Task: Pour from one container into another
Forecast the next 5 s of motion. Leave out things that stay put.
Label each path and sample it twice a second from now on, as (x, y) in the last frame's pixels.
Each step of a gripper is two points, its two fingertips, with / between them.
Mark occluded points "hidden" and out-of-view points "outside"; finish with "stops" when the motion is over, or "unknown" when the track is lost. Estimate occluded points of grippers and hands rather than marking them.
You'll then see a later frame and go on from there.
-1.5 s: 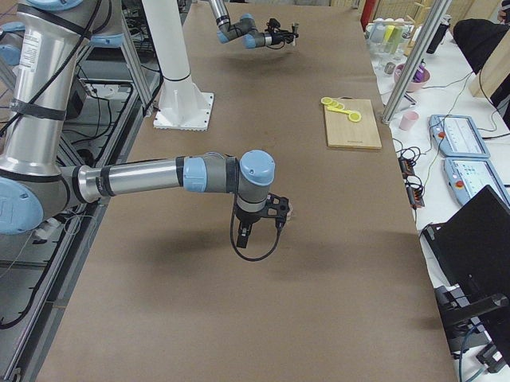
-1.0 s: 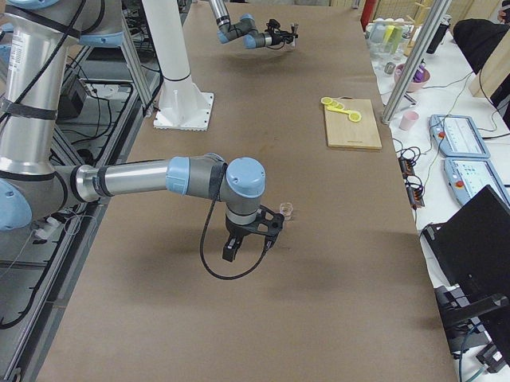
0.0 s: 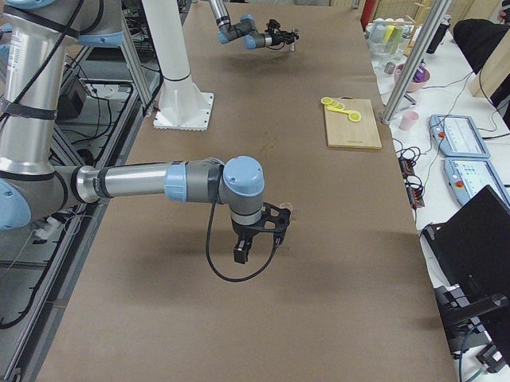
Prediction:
robot's left gripper: (295, 35)/(298, 38) (294, 34)/(299, 39) (292, 33)/(299, 39) (290, 25)/(297, 32) (290, 19)/(297, 26) (290, 16)/(296, 24) (288, 23)/(293, 33) (284, 33)/(286, 44) (282, 42)/(282, 55) (281, 57)/(277, 70) (284, 60)/(276, 72)
robot's right gripper: (254, 232)/(245, 259) (252, 239)/(243, 266) (256, 243)/(248, 271) (258, 250)/(251, 277) (259, 250)/(253, 277) (259, 248)/(253, 276) (258, 249)/(251, 276) (255, 251)/(247, 278) (248, 254)/(240, 282) (249, 251)/(240, 279) (248, 250)/(240, 278)

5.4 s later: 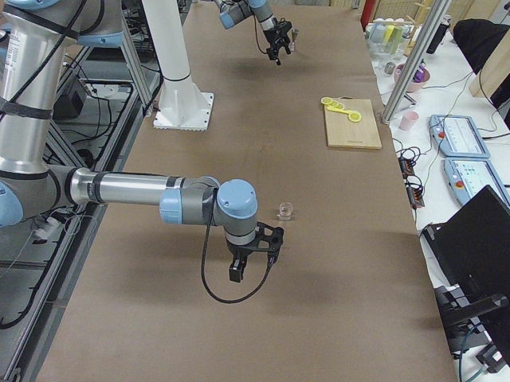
robot's left gripper: (288, 56)/(279, 67) (296, 39)/(287, 48) (300, 11)/(293, 21) outside/(285, 6) outside/(272, 0) outside outside outside stops

